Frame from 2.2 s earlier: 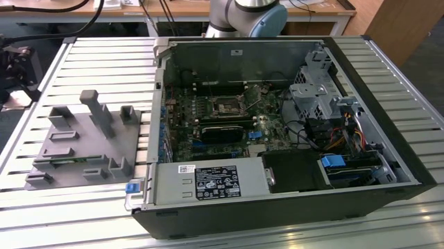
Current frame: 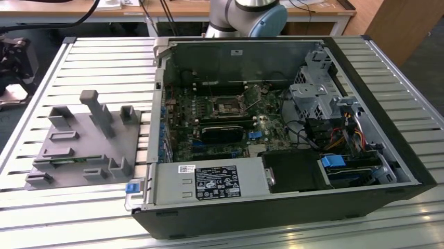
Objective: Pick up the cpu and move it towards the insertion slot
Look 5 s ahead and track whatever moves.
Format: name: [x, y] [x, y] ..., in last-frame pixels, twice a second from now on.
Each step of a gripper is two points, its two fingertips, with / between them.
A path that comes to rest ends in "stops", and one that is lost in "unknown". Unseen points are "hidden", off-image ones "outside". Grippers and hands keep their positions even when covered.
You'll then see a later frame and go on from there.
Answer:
square metallic CPU: [12, 94] [10, 91] [9, 88] [8, 87] [6, 85] [5, 83] [4, 80] [2, 77] [0, 71] [0, 67] [0, 64]
gripper: [30, 91]/[2, 92] [28, 88]/outside [26, 86]/outside [25, 84]/outside [25, 83]/outside [23, 81]/outside [22, 78]/outside [18, 74]/outside [15, 68]/outside [11, 62]/outside [9, 59]/outside

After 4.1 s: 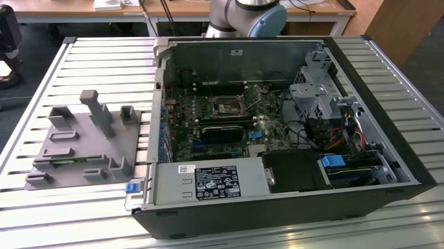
square metallic CPU: [0, 70] [0, 66] [0, 64] [0, 62] [3, 62] [5, 62] [8, 62] [12, 62] [15, 62] [18, 62] [20, 62]
gripper: [14, 67]/outside [10, 61]/outside [9, 59]/outside [13, 59]/outside [18, 59]/outside [22, 59]/outside [26, 59]/outside [29, 59]/outside [32, 59]/[2, 60] [35, 58]/[5, 60] [38, 58]/[8, 60]

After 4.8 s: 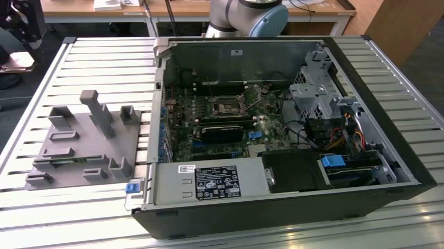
square metallic CPU: [19, 62] [22, 62] [24, 62] [26, 62] [28, 62] [29, 62] [31, 62] [32, 62] [33, 62] stops
gripper: [37, 58]/[7, 60] [39, 58]/[9, 60] [42, 58]/[11, 60] [43, 58]/[13, 60] [45, 58]/[15, 59] [47, 58]/[17, 59] [48, 58]/[18, 59] [49, 58]/[20, 59] [51, 58]/[21, 59] stops

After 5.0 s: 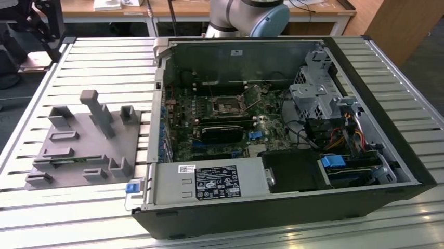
square metallic CPU: [37, 62] [38, 62] [39, 61] [41, 61] [42, 61] [44, 61] [46, 61] [48, 61] [50, 61] [53, 61] [55, 61]
gripper: [54, 58]/[24, 59] [55, 58]/[25, 59] [56, 58]/[26, 59] [57, 58]/[28, 59] [59, 58]/[29, 59] [60, 58]/[31, 59] [63, 58]/[33, 59] [65, 58]/[36, 59] [67, 58]/[37, 59] [69, 58]/[40, 59] [72, 57]/[42, 59]

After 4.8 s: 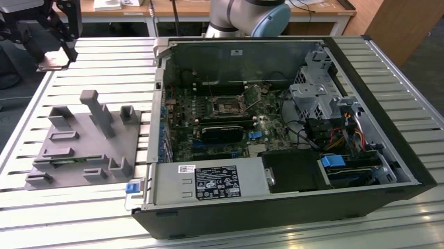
square metallic CPU: [54, 61] [57, 61] [59, 60] [61, 60] [64, 60] [67, 59] [69, 59] [72, 58] [77, 58] [82, 57] [87, 57]
gripper: [71, 57]/[41, 59] [73, 57]/[44, 59] [76, 57]/[47, 58] [78, 57]/[49, 58] [80, 57]/[51, 58] [83, 57]/[54, 58] [85, 56]/[56, 58] [87, 56]/[59, 57] [92, 56]/[63, 57] [97, 55]/[69, 56] [103, 54]/[75, 55]

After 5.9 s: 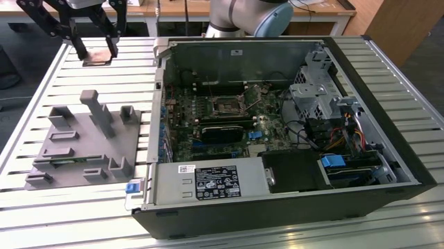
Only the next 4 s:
square metallic CPU: [98, 57] [104, 57] [108, 56] [113, 56] [118, 55] [124, 55] [129, 55] [133, 55] [136, 55]
gripper: [114, 53]/[86, 54] [119, 53]/[92, 54] [124, 53]/[97, 54] [129, 53]/[102, 54] [133, 53]/[106, 54] [137, 53]/[110, 54] [144, 52]/[117, 53] [147, 52]/[121, 53] [150, 52]/[124, 53]

